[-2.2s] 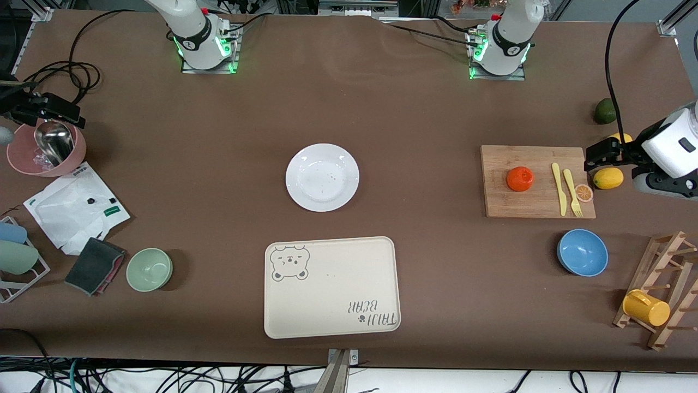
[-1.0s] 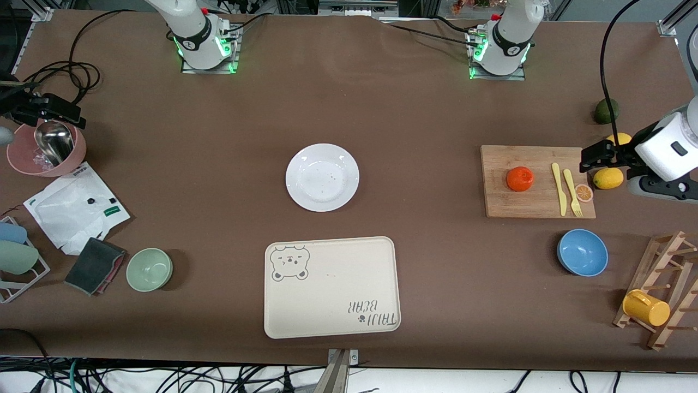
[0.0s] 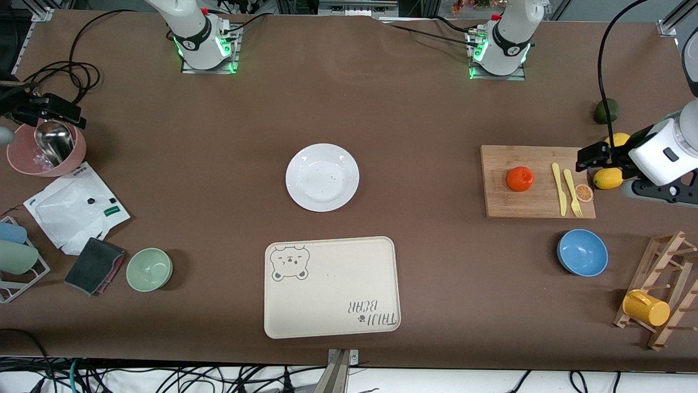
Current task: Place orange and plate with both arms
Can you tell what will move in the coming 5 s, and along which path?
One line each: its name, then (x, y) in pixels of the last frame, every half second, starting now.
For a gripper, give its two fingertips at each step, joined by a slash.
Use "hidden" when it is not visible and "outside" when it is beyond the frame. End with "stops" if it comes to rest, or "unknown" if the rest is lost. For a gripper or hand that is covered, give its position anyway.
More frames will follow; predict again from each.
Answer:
orange: (520, 179) (520, 179) (520, 179) (520, 179) (520, 179) (518, 179) (483, 176) hidden hidden hidden (321, 172)
robot's left gripper: (579, 167)/(622, 173) (560, 164)/(599, 170) (529, 172)/(561, 176) (512, 176)/(541, 182) (506, 178)/(534, 183) (506, 177)/(528, 182) (480, 180)/(505, 182) (401, 174)/(426, 171) (327, 174)/(350, 168) (304, 175)/(326, 169) (312, 177)/(332, 170)

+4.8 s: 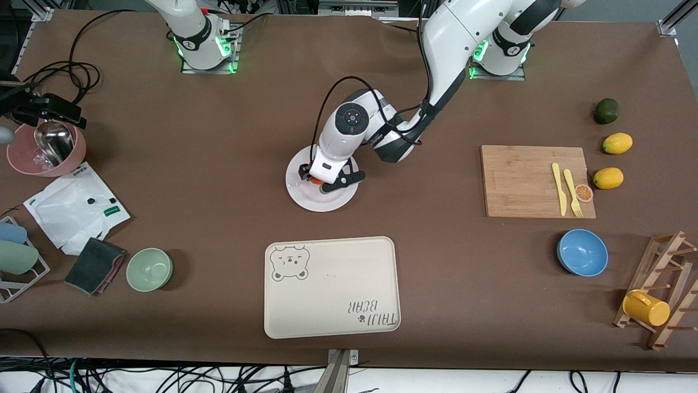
robot's left gripper: (308, 177)/(329, 170) (310, 175)/(335, 167) (321, 170)/(349, 159) (379, 165)/(412, 155) (461, 161)/(500, 157) (528, 136)/(571, 138) (542, 138)/(583, 139) stops
robot's right gripper: (39, 122)/(82, 125) (39, 122)/(82, 125) (51, 135)/(93, 137) (90, 160)/(128, 161) (151, 174)/(179, 175) (194, 184)/(213, 187) (229, 178)/(244, 178) (254, 179)/(268, 177) (267, 181)/(280, 176) (279, 180)/(292, 175) (285, 183)/(297, 178)

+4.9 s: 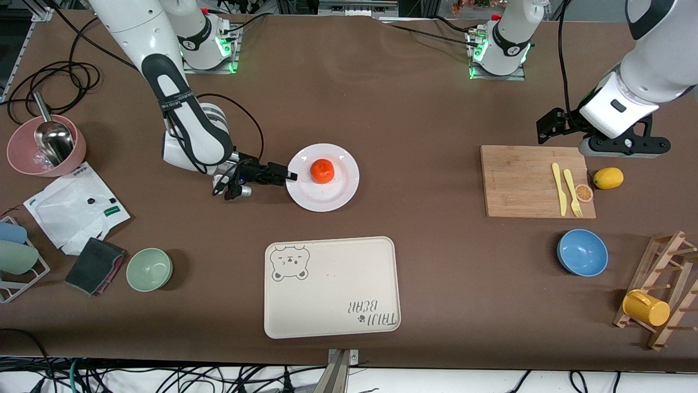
orange: (322, 171) (327, 170) (332, 176) (334, 184) (333, 193) (335, 199) (314, 217) (306, 242) (307, 259) (312, 272) (317, 280)
white plate: (322, 177) (327, 177) (329, 179) (329, 184) (326, 192) (329, 198) (309, 217) (299, 241) (301, 258) (306, 271) (312, 278)
robot's right gripper: (283, 182)/(296, 177) (295, 181)/(299, 180) (298, 181)/(299, 181) (298, 186)/(299, 186) (294, 194)/(295, 193) (297, 198)/(298, 197) (270, 217)/(270, 217) (262, 242)/(262, 242) (266, 256)/(266, 256) (273, 269)/(273, 269) (280, 275)/(280, 275)

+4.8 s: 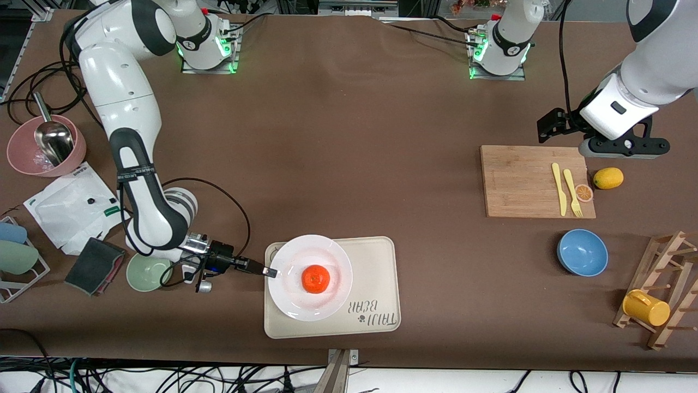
robot's right gripper: (276, 274)/(277, 274) (283, 276)/(283, 276) (286, 275)/(287, 275) (287, 275)/(287, 275) (285, 276)/(289, 276) (273, 280)/(281, 279) (266, 276)/(274, 275) (243, 254)/(254, 250) (213, 228)/(230, 223) (173, 211)/(197, 203) (143, 168)/(174, 164)

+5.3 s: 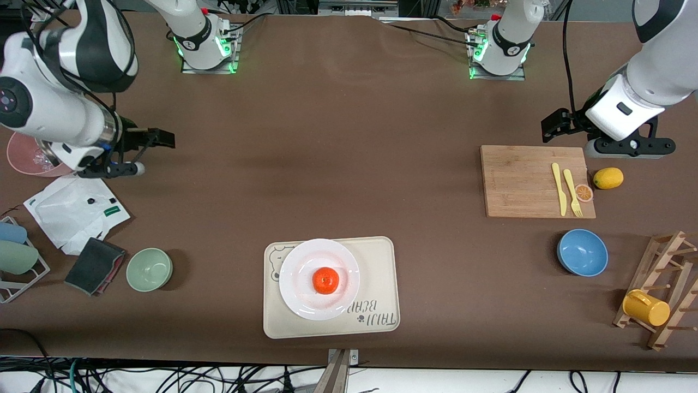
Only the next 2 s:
robot's right gripper: (138, 147)/(171, 145) (103, 115)/(141, 116) (72, 113)/(112, 116) (54, 114)/(96, 117) (47, 123)/(89, 128)

